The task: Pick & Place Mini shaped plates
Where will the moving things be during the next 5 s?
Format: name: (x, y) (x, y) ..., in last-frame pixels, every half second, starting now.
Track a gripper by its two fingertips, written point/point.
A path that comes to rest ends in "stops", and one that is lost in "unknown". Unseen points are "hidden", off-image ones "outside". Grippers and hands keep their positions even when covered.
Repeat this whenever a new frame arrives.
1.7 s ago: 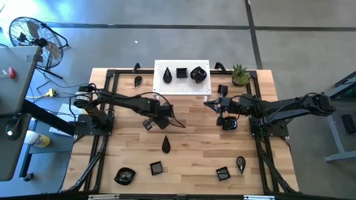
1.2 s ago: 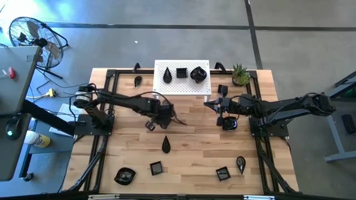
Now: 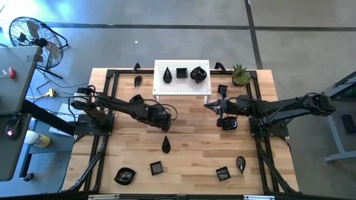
robot's left gripper: (158, 121)/(160, 122) (158, 122)/(160, 122) (158, 122)/(160, 123) (161, 121)/(165, 122) (160, 120)/(163, 121) (161, 121)/(164, 122) (161, 121)/(163, 122) (162, 121)/(162, 121) (162, 120)/(162, 120) (162, 111)/(162, 111) (160, 82)/(160, 82)

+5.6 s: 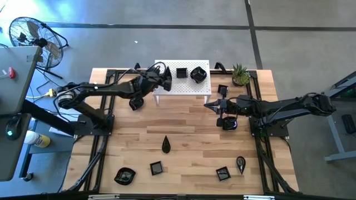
robot's left gripper: (165, 73)/(165, 73) (165, 73)/(165, 73) (166, 74)/(167, 74) (165, 74)/(168, 76) (168, 78)/(168, 78) (170, 85)/(170, 85) (170, 78)/(170, 78) (172, 79)/(172, 79) (169, 77)/(169, 77) (170, 71)/(170, 71) (174, 80)/(174, 80)

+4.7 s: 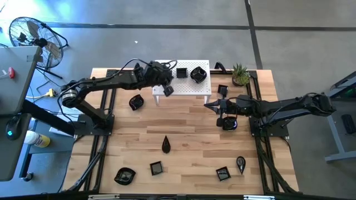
robot's left gripper: (174, 78)/(174, 78) (174, 80)/(174, 80) (173, 78)/(173, 78) (173, 76)/(173, 76) (173, 77)/(173, 77) (171, 72)/(171, 72) (173, 73)/(173, 73) (172, 72)/(172, 72) (163, 75)/(163, 75) (159, 82)/(159, 82) (156, 86)/(156, 86)

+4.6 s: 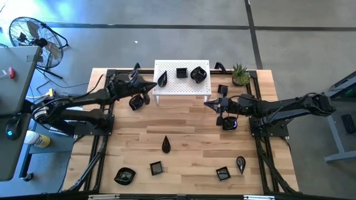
robot's right gripper: (204, 103)/(204, 103) (207, 104)/(207, 104) (223, 119)/(226, 117) (230, 125)/(235, 125) (234, 131)/(239, 131) (231, 124)/(235, 124) (229, 127)/(233, 127) (228, 125)/(230, 125) (232, 124)/(236, 123) (226, 122)/(227, 122) (216, 123)/(217, 123)

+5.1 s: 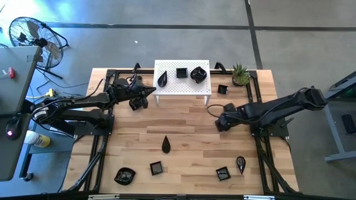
black rounded square bowl: (223, 124) (225, 122) (223, 121) (219, 121) (210, 95) (201, 76) (198, 73) stops
robot's left gripper: (156, 88)/(156, 88) (156, 88)/(156, 88) (156, 88)/(156, 88) (156, 88)/(156, 88) (156, 89)/(156, 89) (156, 89)/(156, 89) (156, 89)/(156, 89) (156, 89)/(156, 89) (156, 89)/(156, 89) (157, 90)/(157, 90) (160, 111)/(160, 111)
robot's right gripper: (223, 122)/(225, 122) (231, 121)/(234, 120) (228, 122)/(230, 122) (226, 121)/(226, 121) (215, 96)/(215, 96) (209, 70)/(209, 70) (206, 69)/(206, 69) (198, 83)/(198, 82) (192, 105)/(192, 105) (196, 106)/(196, 106) (196, 108)/(196, 108)

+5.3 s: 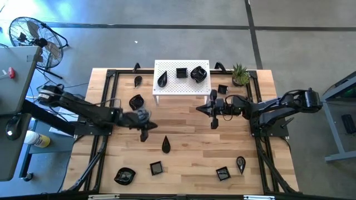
black teardrop plate: (166, 145) (166, 145) (166, 145) (166, 145) (165, 143) (161, 108) (160, 88) (161, 78) (161, 76) (162, 76) (162, 79)
robot's left gripper: (158, 126)/(158, 127) (159, 134)/(161, 137) (161, 139)/(164, 141) (162, 140)/(164, 142) (163, 140)/(163, 140) (160, 107)/(160, 107) (158, 73)/(158, 73) (160, 73)/(160, 73) (159, 71)/(159, 71) (160, 72)/(160, 72) (159, 73)/(162, 74)

